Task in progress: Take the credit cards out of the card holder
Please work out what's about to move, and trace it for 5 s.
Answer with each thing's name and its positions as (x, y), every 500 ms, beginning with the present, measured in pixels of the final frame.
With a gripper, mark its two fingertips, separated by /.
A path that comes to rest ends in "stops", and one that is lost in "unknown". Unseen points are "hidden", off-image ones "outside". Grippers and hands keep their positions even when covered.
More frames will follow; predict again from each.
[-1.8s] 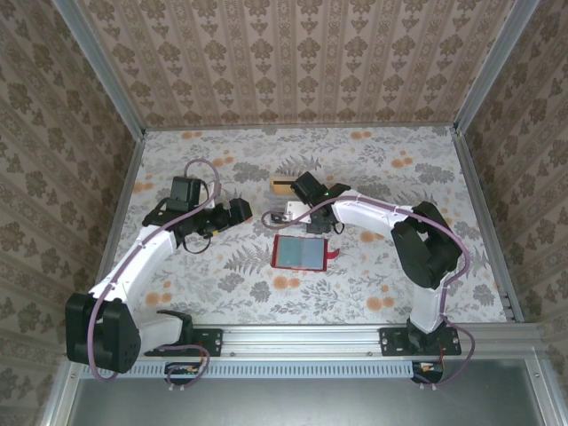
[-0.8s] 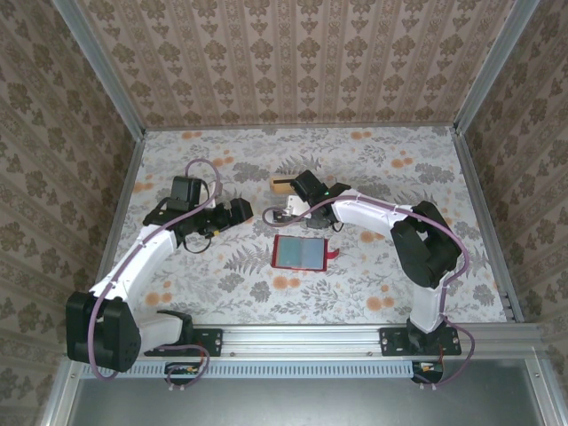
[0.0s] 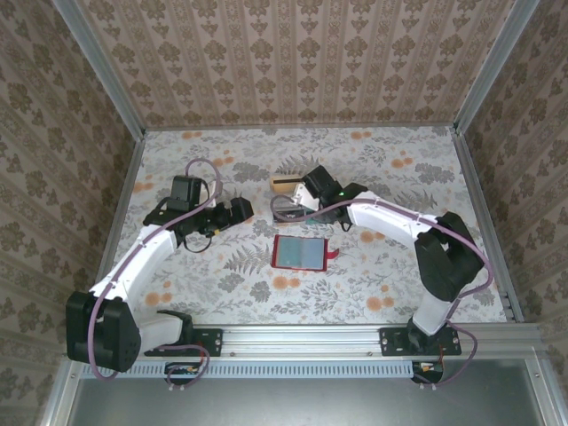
robot's left gripper: (229, 224)/(251, 213) (256, 233)/(270, 228) (269, 244)/(280, 240) (273, 247)/(284, 244) (276, 252)/(287, 249) (279, 256)/(290, 253) (285, 256)/(301, 252) (285, 254)/(309, 249) (272, 247)/(288, 244) (275, 252)/(276, 252) (277, 253)/(278, 253)
robot's right gripper: (324, 208)/(327, 198) (330, 206)/(330, 206) (327, 248)/(328, 248) (324, 257)/(327, 257) (323, 259)/(327, 259) (323, 259)/(327, 259) (323, 259)/(327, 259) (322, 258)/(327, 259) (318, 242)/(324, 243) (300, 245)/(302, 245) (297, 248)/(301, 249)

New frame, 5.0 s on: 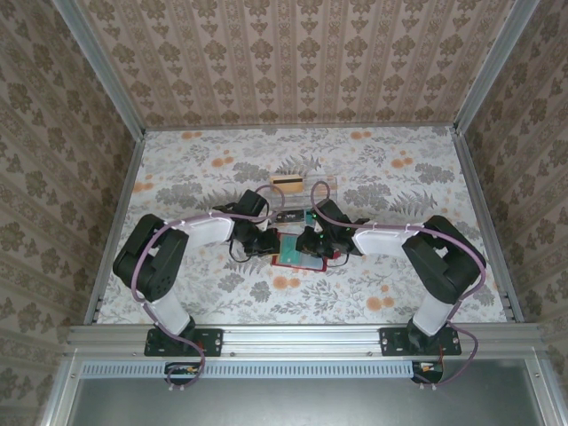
teal credit card: (290, 249) (291, 249) (292, 249) (295, 249) (294, 249) (294, 249) (296, 250) (298, 251) (299, 251) (298, 250) (306, 251)
robot's right gripper: (297, 248)/(301, 249) (300, 251)/(304, 253) (300, 251)/(301, 252) (307, 250)/(308, 250) (309, 249)/(312, 251) (301, 249)/(305, 250) (301, 252)/(305, 254) (303, 252)/(304, 253) (307, 253)/(308, 253) (304, 252)/(305, 252) (315, 252)/(316, 252)

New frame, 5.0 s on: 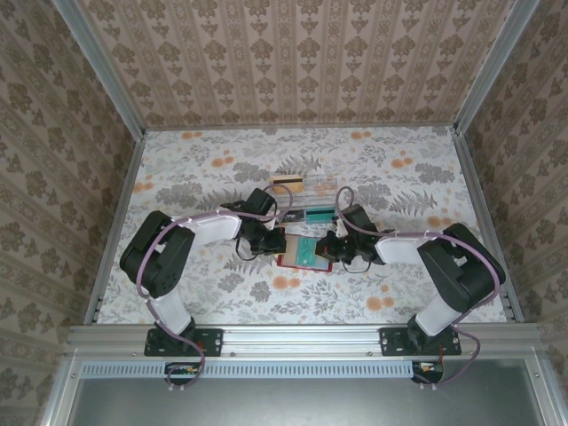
teal credit card: (306, 251) (320, 245) (316, 219) (314, 213) hidden hidden hidden hidden hidden hidden hidden
robot's left gripper: (283, 253)/(283, 253) (282, 253)/(282, 253) (259, 231)/(280, 225) (236, 224)/(260, 214) (234, 228)/(257, 218) (232, 227)/(255, 217) stops
robot's right gripper: (315, 252)/(315, 252) (327, 249)/(327, 249) (326, 213)/(327, 213) (319, 211)/(319, 211) (325, 215)/(325, 214) (322, 211)/(322, 210) (323, 212)/(323, 211) (323, 218)/(323, 211) (323, 212)/(323, 205) (322, 209)/(323, 201) (322, 207)/(323, 197)

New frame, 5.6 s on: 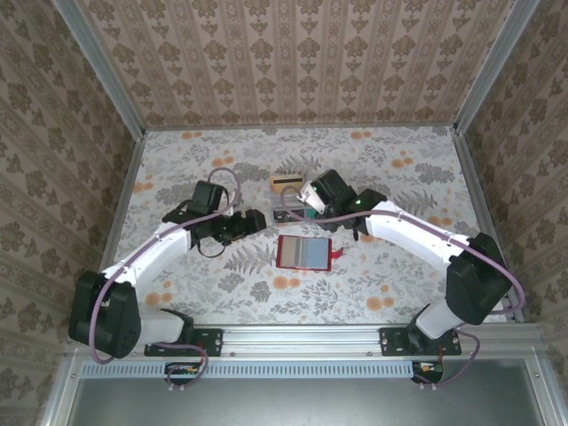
robot's left gripper: (245, 235)/(264, 226) (265, 241)/(275, 238) (274, 246)/(284, 243) (281, 251)/(290, 248) (282, 252)/(290, 250) (286, 251)/(297, 249) (282, 250)/(294, 248) (281, 251)/(292, 249) (284, 253)/(295, 250) (286, 250)/(305, 246) (289, 250)/(306, 246)
robot's right gripper: (324, 213)/(328, 207) (326, 240)/(327, 240) (325, 254)/(326, 255) stops

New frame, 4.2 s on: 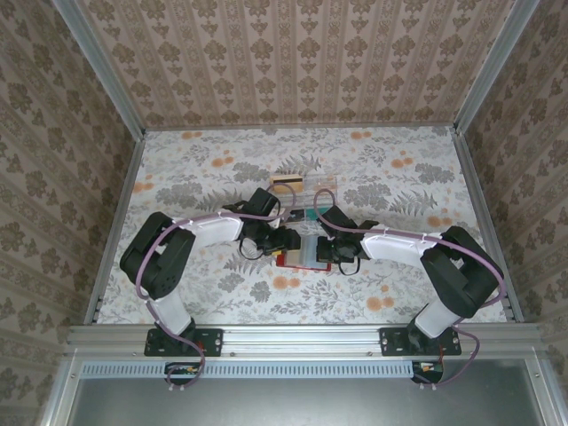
robot's left gripper: (285, 252)/(299, 249) (288, 249)/(306, 245) (290, 250)/(307, 246) (284, 249)/(302, 245) (284, 251)/(301, 248) (284, 254)/(301, 251) (288, 253)/(305, 249) stops
robot's right gripper: (322, 256)/(323, 256) (322, 256)/(323, 256) (322, 256)/(323, 256) (322, 255)/(323, 256) (322, 255)/(322, 255) (321, 255)/(322, 255) (321, 255)/(322, 255) (328, 255)/(333, 256) (332, 261)/(337, 262) stops

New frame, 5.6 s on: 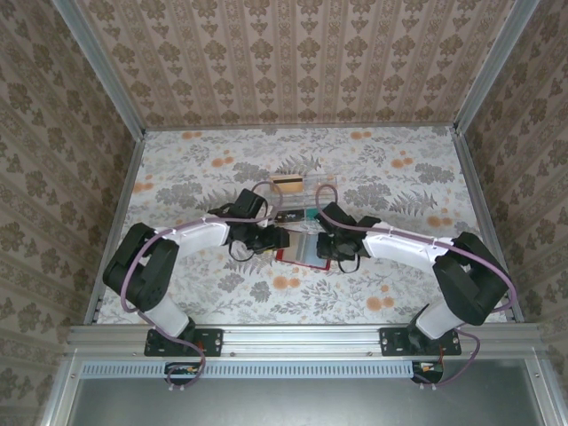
red card holder: (304, 249) (306, 249) (308, 249) (309, 249) (309, 249) (312, 249) stops
robot's left gripper: (276, 248)/(288, 245) (271, 246)/(275, 245) (277, 254)/(280, 253) stops
robot's right gripper: (322, 252)/(328, 253) (294, 246)/(302, 246) (294, 252)/(305, 252) (294, 250)/(309, 249) (293, 253)/(308, 252) (297, 253)/(306, 252) (308, 252)/(318, 251) (314, 250)/(324, 249) (304, 248)/(316, 247) (298, 251)/(312, 250) (299, 252)/(309, 251)

